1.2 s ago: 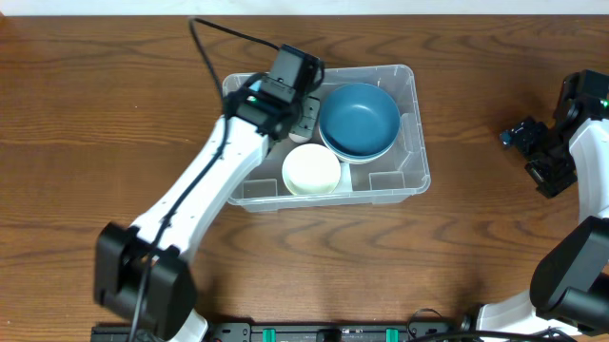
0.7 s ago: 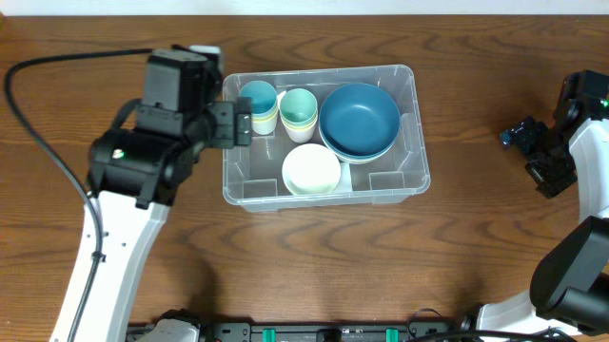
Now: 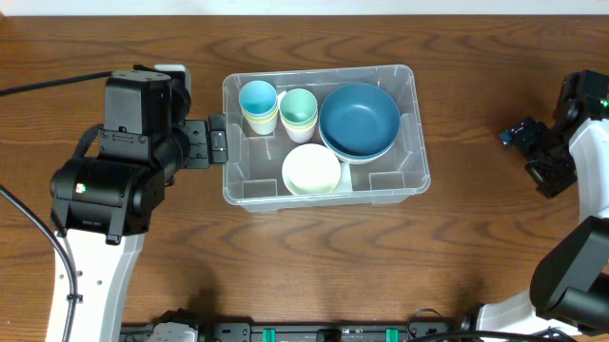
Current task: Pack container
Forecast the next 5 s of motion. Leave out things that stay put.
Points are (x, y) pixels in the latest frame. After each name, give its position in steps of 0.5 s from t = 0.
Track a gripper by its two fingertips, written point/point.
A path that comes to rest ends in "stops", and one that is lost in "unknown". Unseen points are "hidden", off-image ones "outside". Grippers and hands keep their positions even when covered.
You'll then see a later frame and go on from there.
robot's left gripper: (158, 124)/(218, 126) (158, 131)/(218, 132) (124, 127)/(192, 126) (135, 164)/(198, 167) (169, 183)/(221, 189) (176, 190)/(225, 195) stops
robot's right gripper: (508, 148)/(538, 187) (508, 148)/(538, 187) (508, 148)/(538, 187) (508, 148)/(537, 187) (508, 148)/(537, 187) (508, 148)/(537, 187) (508, 148)/(537, 187) (508, 148)/(537, 187) (508, 148)/(537, 187) (477, 120)/(515, 156) (444, 123)/(491, 149)

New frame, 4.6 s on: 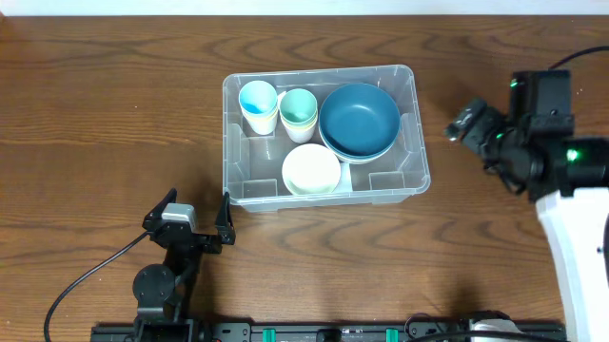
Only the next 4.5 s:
robot's right gripper: (454, 119)/(497, 151) (459, 129)/(503, 153) (469, 164)/(518, 173) (439, 190)/(491, 187) (435, 195)/(485, 191) stops

